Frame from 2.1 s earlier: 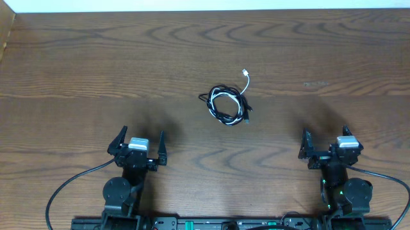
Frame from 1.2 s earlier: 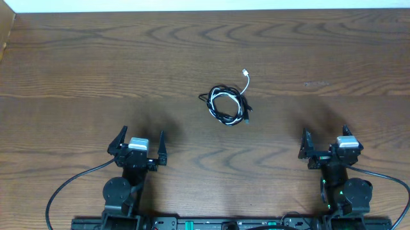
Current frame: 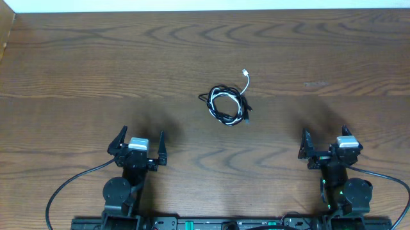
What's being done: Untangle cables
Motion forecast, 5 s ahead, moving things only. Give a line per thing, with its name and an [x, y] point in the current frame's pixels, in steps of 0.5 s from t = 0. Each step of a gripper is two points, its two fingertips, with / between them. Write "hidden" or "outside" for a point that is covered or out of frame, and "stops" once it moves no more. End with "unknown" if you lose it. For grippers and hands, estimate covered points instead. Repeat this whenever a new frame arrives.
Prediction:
white cable: [229, 101] [229, 101] [229, 101] [229, 101] [229, 101] [229, 101] [229, 101] [229, 101] [228, 102] [220, 98] [211, 92]
black cable: [226, 105] [226, 105] [226, 105] [226, 105] [226, 105] [226, 105] [226, 105] [226, 105] [226, 105] [222, 98] [216, 90]
black cable: [227, 105] [227, 105] [227, 105] [227, 105] [227, 105] [227, 105] [227, 105] [227, 105] [227, 106] [225, 102] [221, 96]
robot's left gripper: [126, 129]/[162, 135] [126, 129]/[162, 135] [127, 130]/[162, 134] [127, 118]/[162, 122] [135, 90]/[170, 96] [164, 86]/[195, 93] [197, 87]/[217, 92] [206, 91]/[219, 96] [213, 93]/[217, 95] [217, 78]/[218, 79] [219, 58]/[220, 58]
robot's right gripper: [305, 129]/[341, 127] [303, 129]/[339, 126] [300, 130]/[336, 126] [305, 125]/[343, 119] [305, 105]/[341, 102] [293, 90]/[326, 87] [284, 87]/[308, 86] [284, 87]/[307, 87] [284, 88]/[307, 87] [282, 79]/[305, 79] [255, 76]/[275, 74]

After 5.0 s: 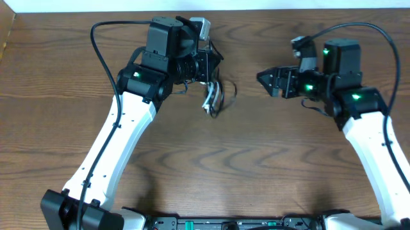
white cable: [211, 91] [214, 91] [213, 76] [217, 65] [214, 83] [229, 113] [242, 121] [243, 122] [244, 123] [244, 125] [240, 112]
black cable: [217, 89] [216, 95] [215, 75] [222, 72] [225, 96] [221, 120] [221, 123] [221, 123] [221, 124] [220, 124] [224, 111]
black cable: [221, 95] [225, 103] [218, 89] [251, 91] [262, 100] [262, 107] [264, 110] [266, 111] [267, 112] [269, 114] [258, 103]
robot's left gripper: [219, 58]/[220, 58] [218, 39]/[219, 39] [221, 31]/[222, 31] [184, 15]/[185, 15] [162, 46]/[163, 45] [176, 79]/[190, 78] [222, 91]/[236, 93] [239, 111]/[255, 114] [246, 115]/[260, 125] [247, 119]/[255, 132] [249, 122]/[249, 123]
robot's right gripper: [257, 76]/[277, 73] [241, 84]/[258, 85] [229, 80]/[241, 82] [286, 105]/[297, 110] [291, 97]/[291, 97] [285, 88]/[285, 88] [288, 91]/[289, 92] [289, 92]/[292, 93] [288, 93]/[296, 96] [289, 94]/[300, 99] [288, 94]/[301, 99]

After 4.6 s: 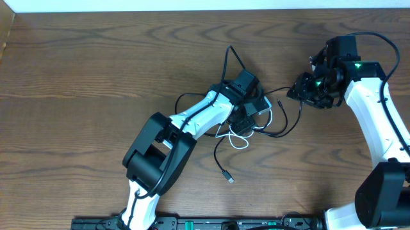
white cable: [244, 125] [239, 108] [233, 91] [223, 79] [220, 76] [221, 72] [204, 65] [208, 77] [235, 117] [222, 116] [221, 115]
black cable: [220, 125] [225, 107] [229, 89] [219, 83] [217, 78] [215, 72] [199, 75] [195, 90] [218, 122] stops
black cable: [269, 114] [256, 100] [242, 86] [224, 84] [222, 84] [226, 77] [218, 71] [211, 84] [227, 113] [220, 110] [220, 110]
robot's left gripper: [246, 118]/[253, 131] [248, 122]/[249, 123] [238, 75]/[239, 75] [229, 57]/[230, 58] [224, 53]/[226, 53] [197, 33]/[198, 33] [176, 24]/[177, 24] [205, 48]/[206, 48] [234, 83]/[249, 87] [201, 81]/[217, 83] [194, 81]/[211, 83]
robot's right gripper: [289, 94]/[300, 99] [288, 94]/[302, 100] [274, 79]/[287, 84] [245, 69]/[253, 71] [221, 74]/[230, 78] [247, 89]/[255, 94] [297, 95]/[304, 99] [285, 84]/[298, 88] [290, 77]/[306, 81] [270, 76]/[286, 79] [236, 80]/[251, 84]

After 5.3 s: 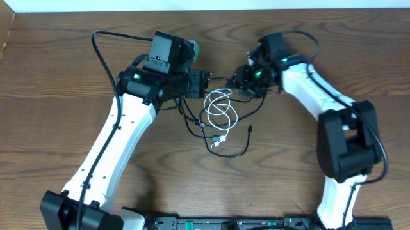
white cable: [220, 114] [230, 106] [240, 75] [269, 46] [288, 52] [319, 51] [401, 20] [383, 42] [373, 55] stops
black cable: [218, 122] [218, 122] [219, 119] [225, 110] stops
black cable: [220, 110] [220, 109] [219, 102] [225, 98] [228, 97] stops
robot's left gripper: [191, 80]/[208, 82] [180, 79]/[197, 80] [179, 79]/[196, 79] [179, 79]/[196, 80] [179, 79]/[196, 79] [179, 79]/[196, 79] [179, 79]/[196, 79] [179, 78]/[196, 78] [178, 78]/[198, 78] [219, 88]/[238, 98] [229, 97]/[242, 109]
robot's right gripper: [224, 86]/[235, 92] [216, 90]/[216, 90] [244, 19]/[244, 19] [274, 2]/[274, 2] outside [333, 16]/[333, 16] outside [390, 7]/outside [378, 13]/[403, 32] [359, 3]/[388, 20] [331, 34]/[357, 48]

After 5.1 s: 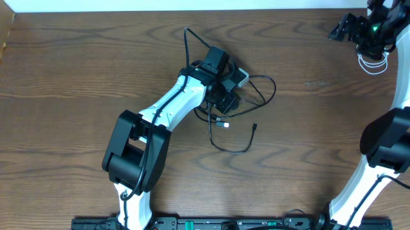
black cable: [227, 111] [213, 78] [206, 64] [191, 62] [190, 64] [198, 70] [194, 73] [184, 71] [190, 65] [184, 63] [170, 63]
black cable: [231, 97] [224, 93] stops
robot's left gripper: [232, 99]/[237, 104] [227, 46]/[228, 46] [216, 14]/[218, 15] outside outside [194, 16]/[196, 17] [192, 5]/[194, 6] outside outside [170, 0]/[172, 0] outside
robot's right gripper: [329, 35]/[354, 48] [303, 36]/[326, 43] [272, 37]/[290, 39] [244, 46]/[254, 37] [224, 58]/[219, 37] [205, 62]/[195, 37] [181, 84]/[169, 61] [171, 82]/[160, 66] [177, 69]/[170, 57] [188, 60]/[180, 46] [163, 83]/[154, 69]

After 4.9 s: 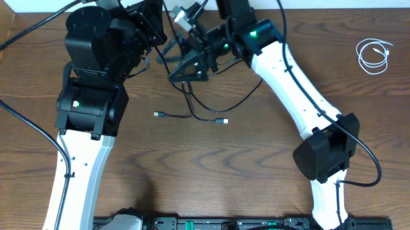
black cable: [174, 63] [171, 66] [198, 63] [234, 50] [289, 38] [342, 42] [385, 51] [389, 86] [391, 113] [388, 108] [387, 106]
black cable: [221, 91] [221, 91] [223, 90] [228, 88] [241, 85] [248, 84] [252, 83] stops
robot's left gripper: outside outside [146, 0]/outside [137, 19]/[162, 9] [138, 30]/[164, 23] [139, 35]/[165, 29] [139, 37]/[165, 30] [140, 40]/[166, 33] [144, 44]/[169, 37] [155, 46]/[179, 44] [167, 57]/[189, 59]
robot's right gripper: [167, 80]/[157, 65] [160, 69]/[160, 69] [174, 44]/[174, 44] [231, 6]/[231, 6] outside outside outside outside outside outside [301, 38]/[324, 46]

